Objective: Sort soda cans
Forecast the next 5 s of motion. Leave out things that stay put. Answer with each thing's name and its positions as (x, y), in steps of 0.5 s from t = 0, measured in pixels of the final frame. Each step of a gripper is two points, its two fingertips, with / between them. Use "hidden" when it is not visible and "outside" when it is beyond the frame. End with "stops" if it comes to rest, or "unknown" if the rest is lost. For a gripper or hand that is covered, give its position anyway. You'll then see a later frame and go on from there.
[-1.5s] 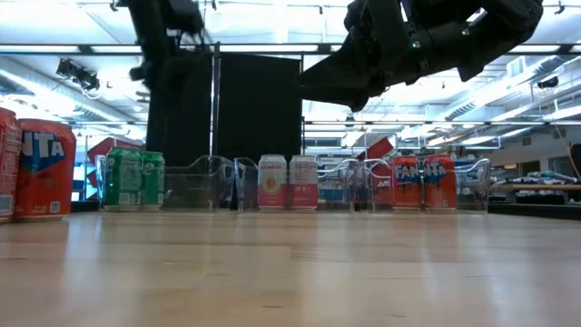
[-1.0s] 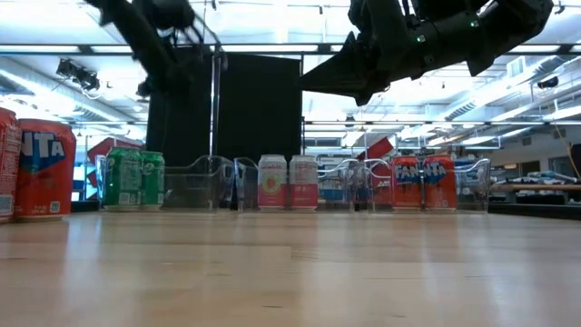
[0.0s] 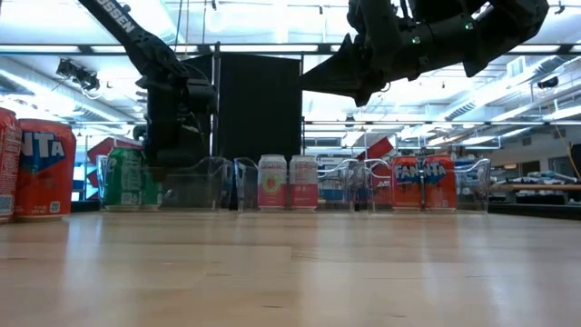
pink and white can: hidden hidden hidden hidden hidden hidden hidden hidden hidden (371, 99) (293, 101)
robot's left gripper: (160, 182)/(160, 182) (153, 178)/(153, 178) (198, 147)/(198, 147) (239, 111)/(239, 111) (248, 80)/(248, 80) (251, 36)/(251, 36) (250, 37)/(250, 37) (248, 46)/(248, 46) (249, 48)/(249, 48) (244, 62)/(244, 62) (236, 78)/(236, 78)
robot's right gripper: (297, 85)/(297, 85) (297, 85)/(297, 85) (298, 83)/(298, 84) (318, 77)/(318, 81) (434, 36)/(427, 55) outside/(565, 45) outside outside (578, 102)/(564, 120) (362, 62)/(370, 77) (286, 74)/(297, 81)

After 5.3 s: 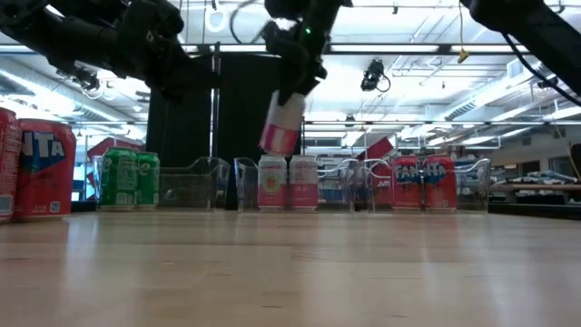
pink and white can: (282, 124) (307, 142) (306, 175) (303, 181) stops
robot's right gripper: (282, 102)/(293, 105) (303, 120)/(315, 122) (297, 162)/(311, 161) (294, 165)/(309, 164) (294, 167)/(313, 163) (313, 156)/(338, 155) (316, 66)/(328, 84) outside/(375, 3) outside outside outside

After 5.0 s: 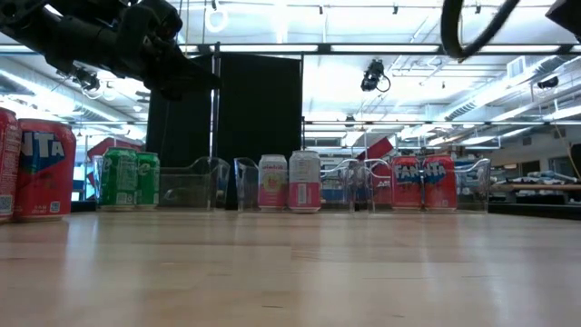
pink and white can: hidden (550, 142) (341, 130) (304, 99) (266, 68) (270, 62) (317, 110) (350, 154) (358, 168) (357, 174) (344, 175)
robot's left gripper: (222, 82)/(222, 82) (223, 82)/(223, 82) (224, 81)/(224, 81) (226, 80)/(226, 80) (230, 61)/(230, 61) (220, 40)/(220, 40) (214, 47)/(214, 47) (213, 51)/(213, 51) stops
robot's right gripper: outside outside/(567, 115) (371, 119)/(367, 119) (321, 118)/(323, 119) (283, 65)/(292, 71) (284, 55)/(294, 66) (336, 95)/(344, 104) (373, 140)/(379, 144) (390, 156)/(396, 159) (376, 159)/(386, 163) (357, 159)/(367, 166)

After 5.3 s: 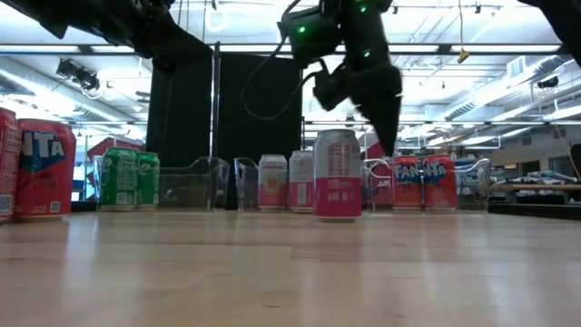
pink and white can: (337, 175) (331, 176) (325, 176) (293, 177) (260, 177) (251, 177) (251, 177) (252, 177) (253, 176) (253, 176) (258, 164)
robot's left gripper: (213, 53)/(212, 52) (210, 54)/(210, 54) (206, 63)/(206, 63) (227, 86)/(227, 86) (231, 109)/(231, 109) (237, 104)/(237, 103) (247, 122)/(248, 113) (251, 125)/(259, 113) (250, 145)/(258, 135) (249, 150)/(257, 140) (251, 148)/(255, 139)
robot's right gripper: (392, 155)/(392, 154) (399, 155)/(399, 155) (372, 210)/(372, 210) (320, 214)/(320, 214) (274, 204)/(274, 204) (316, 183)/(316, 183) (363, 171)/(363, 171) (363, 168)/(363, 168) stops

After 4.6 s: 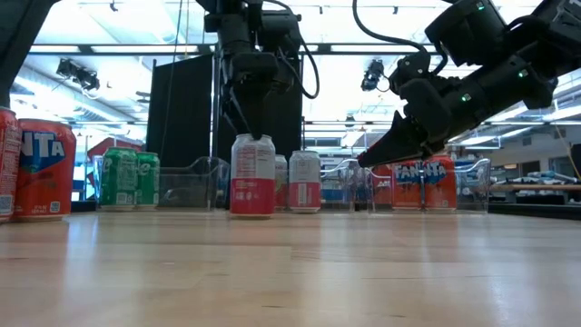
pink and white can: (253, 176) (259, 161) (265, 145) (269, 134) (271, 147) (271, 158) (271, 167) (271, 177) (273, 180) stops
robot's left gripper: (250, 149)/(256, 140) (251, 148)/(255, 140) (262, 119)/(267, 111) (267, 111)/(275, 105) (265, 116)/(274, 112) (263, 137)/(273, 133) (263, 150)/(273, 146) (264, 150)/(276, 146) (264, 150)/(276, 145) (265, 113)/(270, 110) (245, 83)/(245, 83)

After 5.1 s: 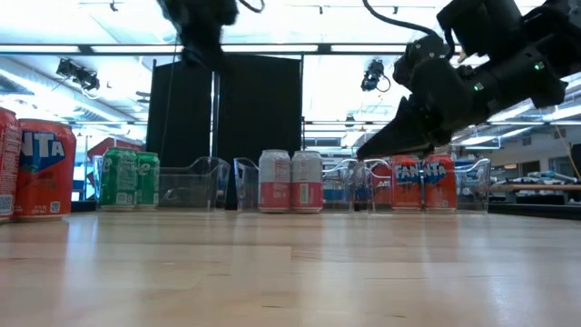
orange Fanta can: (42, 170) (42, 170) (42, 170) (42, 170) (42, 170) (42, 170) (42, 170) (42, 170) (42, 170) (61, 171) (154, 165)
robot's left gripper: (231, 78)/(231, 78) (135, 66)/(135, 66) (86, 66)/(86, 66) (59, 91)/(64, 87) (53, 100)/(74, 77) (35, 106)/(55, 94) (44, 109)/(62, 102) (43, 109)/(60, 108) (27, 132)/(39, 133) (46, 147)/(54, 147) (133, 147)/(142, 137)
robot's right gripper: (358, 156)/(358, 156) (333, 120)/(333, 120) (327, 117)/(327, 118) (327, 118)/(327, 118) (328, 118)/(328, 119) (327, 117)/(327, 118) (327, 117)/(327, 118) (328, 117)/(327, 118) (328, 117)/(327, 118) (328, 117)/(327, 118) (326, 112)/(326, 113)

